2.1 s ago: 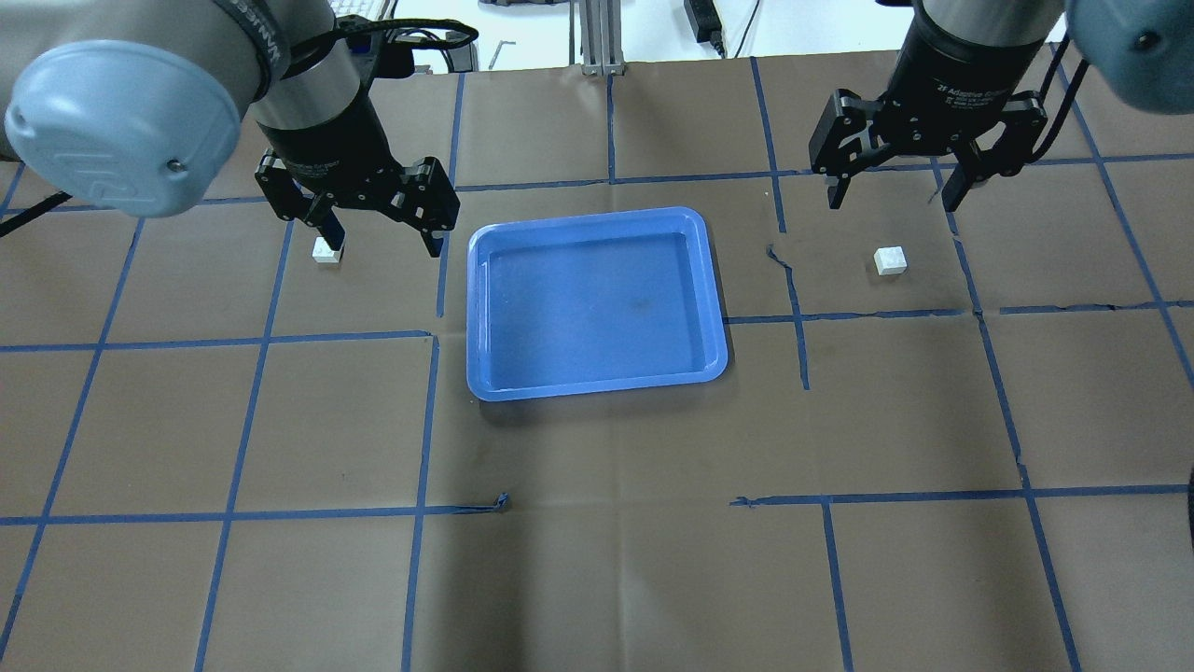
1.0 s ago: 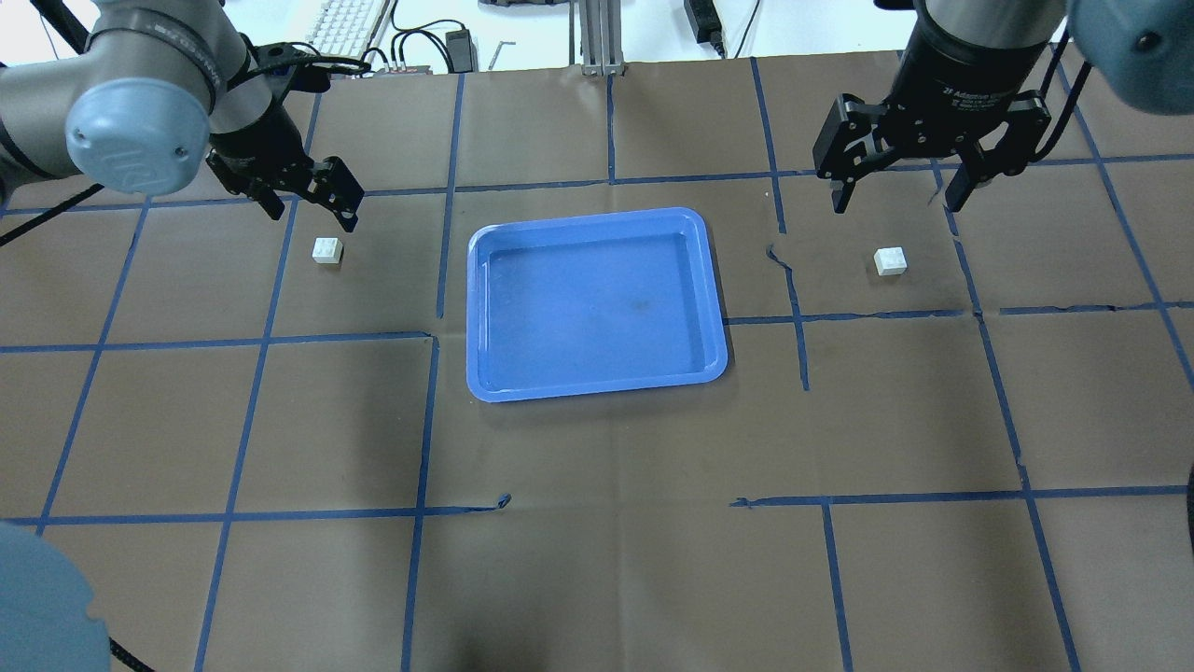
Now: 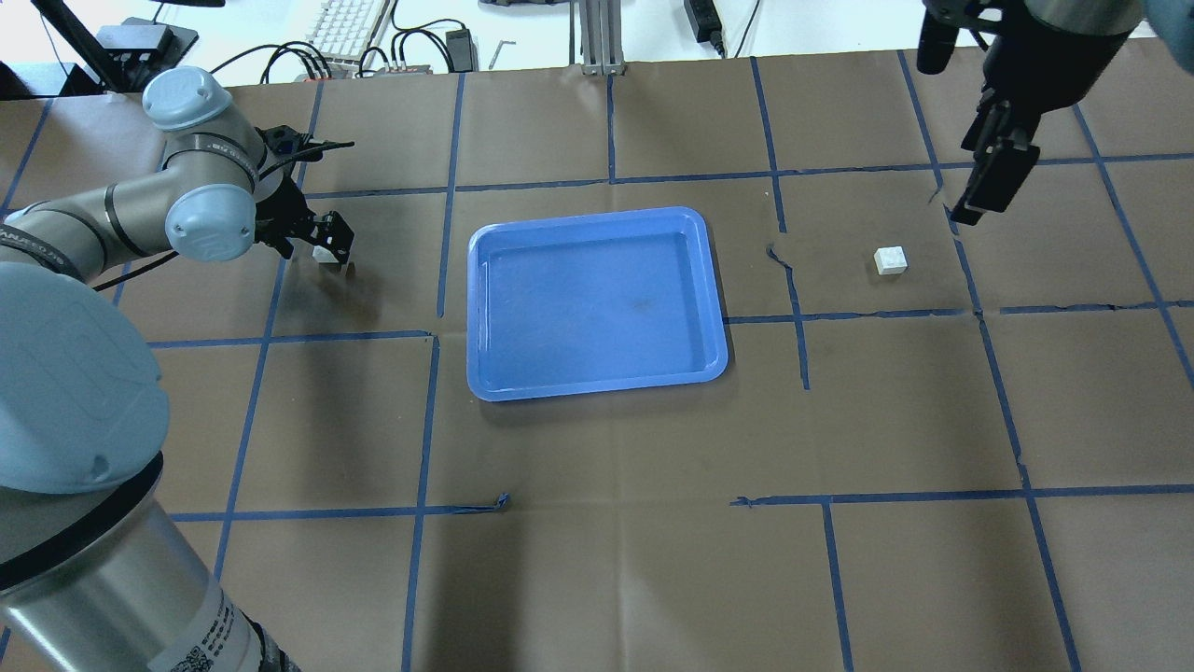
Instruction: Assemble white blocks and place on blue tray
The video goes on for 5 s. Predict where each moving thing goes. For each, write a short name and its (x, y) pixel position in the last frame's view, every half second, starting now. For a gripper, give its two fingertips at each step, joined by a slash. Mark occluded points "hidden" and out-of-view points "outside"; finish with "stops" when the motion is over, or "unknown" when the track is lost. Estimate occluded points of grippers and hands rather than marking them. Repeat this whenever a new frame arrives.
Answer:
small white block: (326, 250) (319, 248) (317, 241) hidden (548, 291) (571, 308) (580, 312) stops
small white block: (890, 261) (890, 261) (890, 261) (890, 261) (890, 261) (890, 261) (891, 254) (894, 237) (882, 224) (812, 233) (715, 252)
robot's left gripper: (294, 253)/(345, 257) (307, 250)/(331, 252) (320, 235)/(340, 240) (455, 238)/(470, 254) (539, 279)/(542, 301) (570, 298)/(570, 320) (575, 288)/(577, 326) (550, 256)/(554, 316) (478, 259)/(487, 329) (422, 235)/(477, 293) (359, 221)/(452, 239)
robot's right gripper: (959, 220)/(970, 154) (999, 211)/(984, 148) (963, 226)/(946, 167) (933, 254)/(917, 197) (913, 286)/(897, 231) (911, 287)/(896, 236) (901, 277)/(893, 247) (901, 263)/(895, 242) (893, 232)/(888, 209) (824, 248)/(818, 224) (714, 262)/(711, 239)

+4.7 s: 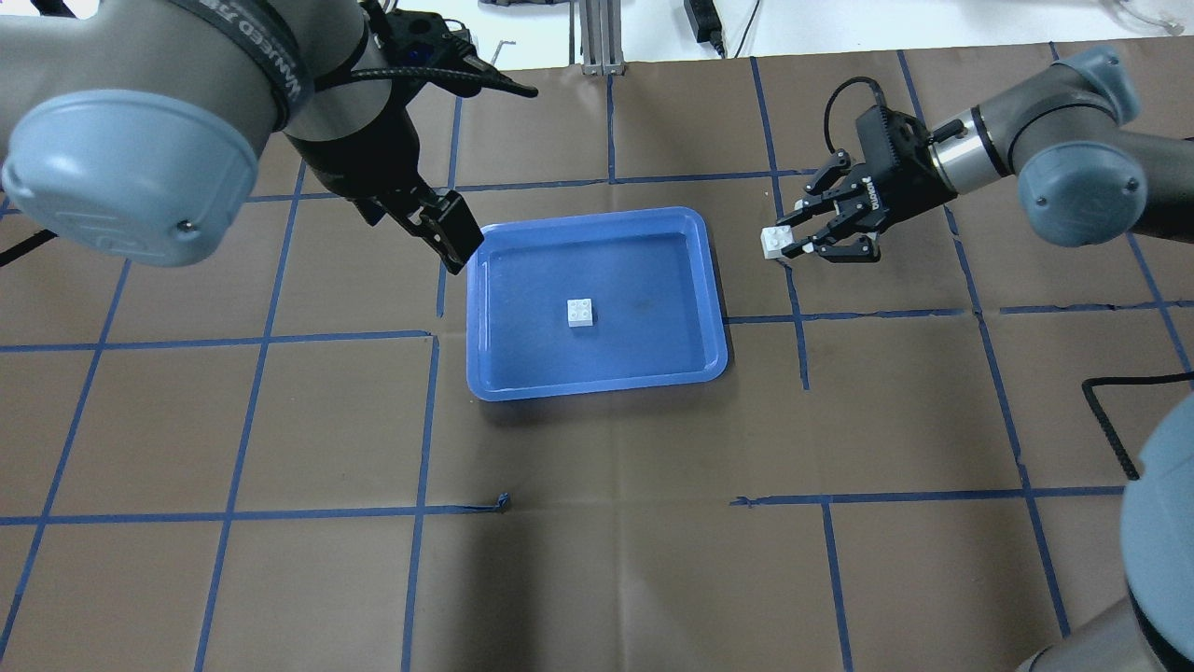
small white block: (776, 241) (671, 260) (639, 282) (615, 300) (611, 305) stops
robot's left gripper: (387, 222)/(461, 265) (351, 226)/(449, 227) (340, 222)/(442, 215) (331, 222)/(432, 213) stops
robot's right gripper: (781, 253)/(776, 229) (676, 272)/(674, 248) (636, 298)/(635, 276) (620, 311)/(620, 290) (617, 315)/(617, 294) (612, 319)/(611, 297) stops

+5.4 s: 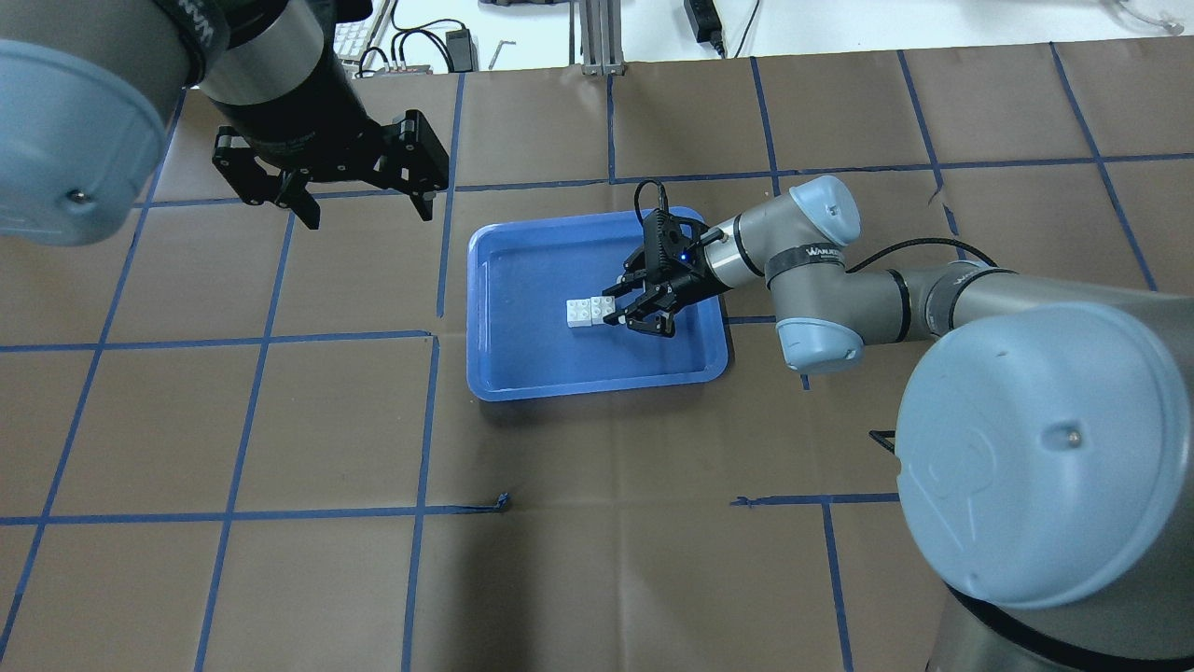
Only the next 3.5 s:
robot's right gripper: (609, 320)/(608, 297) (609, 322)/(608, 295) (609, 324)/(608, 293) (613, 313)/(618, 265) (647, 274)/(673, 225) (706, 265)/(757, 229) (755, 256)/(829, 242) (799, 220)/(890, 217)

